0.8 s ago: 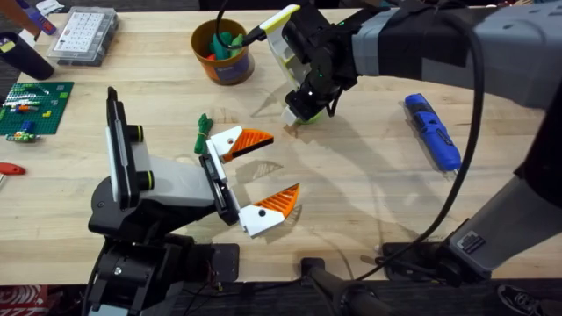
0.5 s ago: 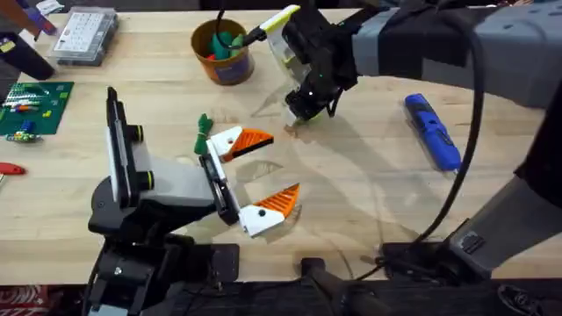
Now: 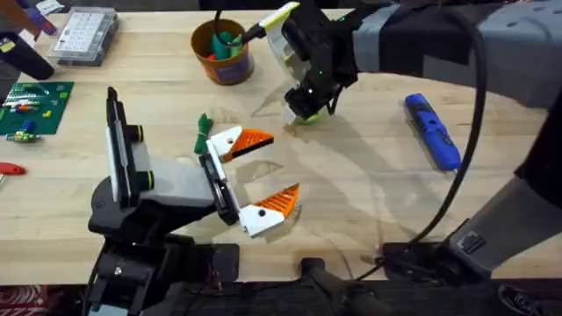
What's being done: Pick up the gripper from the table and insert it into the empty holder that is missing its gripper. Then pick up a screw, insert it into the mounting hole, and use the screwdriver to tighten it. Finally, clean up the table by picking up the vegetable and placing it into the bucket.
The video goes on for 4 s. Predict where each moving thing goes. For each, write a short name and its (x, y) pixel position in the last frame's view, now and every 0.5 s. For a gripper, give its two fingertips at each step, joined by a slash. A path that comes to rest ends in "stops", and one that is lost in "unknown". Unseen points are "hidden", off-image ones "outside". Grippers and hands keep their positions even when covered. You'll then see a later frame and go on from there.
robot's right gripper: (293, 116)/(302, 109) (287, 102)/(296, 95) (285, 98)/(294, 91) (287, 105)/(295, 97) (287, 106)/(296, 99) (292, 102)/(292, 102) (292, 102)/(292, 102) (295, 72)/(295, 72) (300, 52)/(300, 52)

